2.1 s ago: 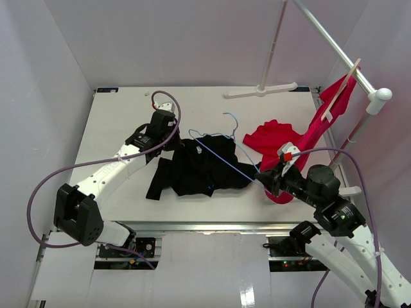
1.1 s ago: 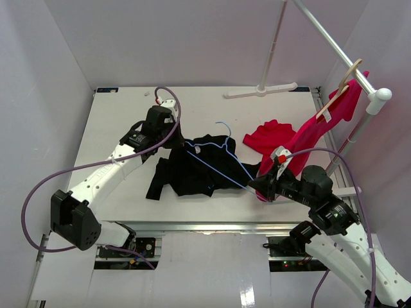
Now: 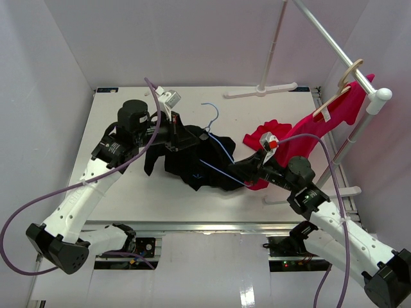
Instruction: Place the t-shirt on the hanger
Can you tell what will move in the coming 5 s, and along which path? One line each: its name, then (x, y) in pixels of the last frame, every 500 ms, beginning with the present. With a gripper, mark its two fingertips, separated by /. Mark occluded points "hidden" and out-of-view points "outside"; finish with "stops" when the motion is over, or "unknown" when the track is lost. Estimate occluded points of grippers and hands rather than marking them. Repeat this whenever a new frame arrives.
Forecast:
black t-shirt: (195, 158) (189, 160) (187, 159) (188, 160) (193, 162) (194, 162) (194, 162) (191, 164) (188, 170) (184, 175) (185, 175)
blue wire hanger: (208, 150) (202, 151) (208, 151) (209, 156) (207, 162) (207, 165) (208, 165) (205, 168) (200, 177) (196, 183) (200, 177)
robot's left gripper: (199, 141)/(199, 141) (200, 147)/(203, 149) (163, 124)/(179, 133) (156, 121)/(168, 133) (173, 145)/(176, 159) (172, 152)/(174, 164) (174, 152)/(174, 152) (185, 161)/(185, 161) (175, 159)/(177, 177) (165, 140)/(172, 162) (160, 151)/(166, 170)
robot's right gripper: (228, 165)/(228, 165) (222, 165)/(222, 165) (230, 169)/(230, 169) (231, 175)/(231, 175) (230, 181)/(230, 180) (232, 184)/(232, 184) (233, 185)/(233, 185) (231, 188)/(231, 188) (229, 189)/(229, 188) (230, 194)/(230, 194) (232, 184)/(232, 184)

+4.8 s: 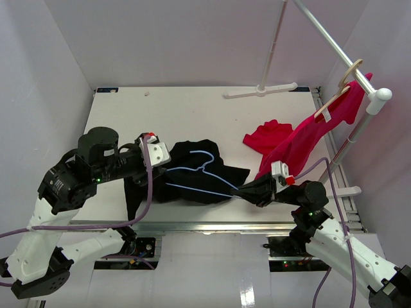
black t-shirt: (184, 175) (186, 175) (187, 175) (187, 175) (187, 178) (182, 185) (180, 186) (185, 186) (187, 185) (184, 185) (180, 185)
blue wire hanger: (198, 178) (202, 174) (204, 174) (204, 177) (206, 179) (203, 181) (202, 181) (205, 182) (207, 184) (206, 182) (204, 180)
robot's left gripper: (161, 151)/(167, 169) (162, 150)/(167, 171) (163, 153)/(168, 172) (161, 162)/(163, 174) (169, 172)/(169, 173) (189, 176)/(189, 180) (190, 175)/(189, 188) (170, 156)/(174, 181) (166, 168)/(169, 189) (177, 177)/(177, 177) (191, 176)/(191, 180)
robot's right gripper: (230, 190)/(230, 189) (233, 185)/(233, 184) (235, 188)/(235, 188) (235, 189)/(235, 189) (238, 193)/(238, 193) (235, 189)/(235, 189) (232, 188)/(232, 188) (238, 191)/(238, 191) (240, 191)/(240, 191) (239, 191)/(239, 191) (236, 189)/(236, 189)

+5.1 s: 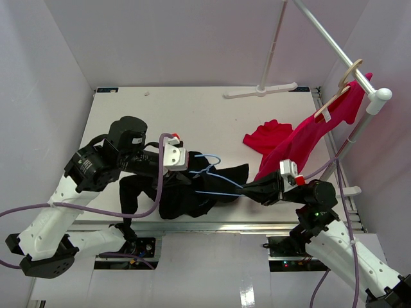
blue wire hanger: (203, 180) (196, 180) (192, 159) (182, 149) (176, 145) (174, 142) (173, 142) stops
robot's left gripper: (192, 178)/(192, 182) (196, 179)/(196, 180) (186, 161)/(186, 161) (176, 153)/(176, 153) (172, 149)/(173, 150) (172, 147)/(172, 148) stops
robot's right gripper: (235, 188)/(235, 187) (229, 186)/(229, 186) (234, 167)/(239, 154) (225, 158)/(233, 147) (198, 162)/(207, 155) (193, 169)/(197, 166) (187, 177)/(193, 172) (187, 175)/(194, 171) (185, 170)/(190, 166) (181, 174)/(185, 171) (181, 178)/(186, 175)

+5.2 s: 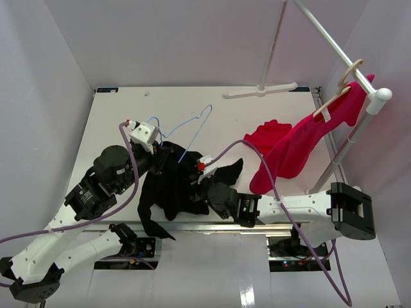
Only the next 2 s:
blue wire hanger: (171, 141) (171, 142) (172, 145) (178, 158) (182, 163)
wooden hanger: (340, 94) (340, 94) (340, 93) (344, 88) (345, 87)
robot's left gripper: (169, 147)/(170, 148) (170, 148)/(171, 148) (169, 149)/(170, 149) (170, 161)/(170, 162) (177, 171)/(177, 171)
robot's right gripper: (181, 179)/(187, 176) (179, 177)/(186, 174) (187, 171)/(187, 171) (220, 154)/(220, 154) (234, 143)/(234, 143)

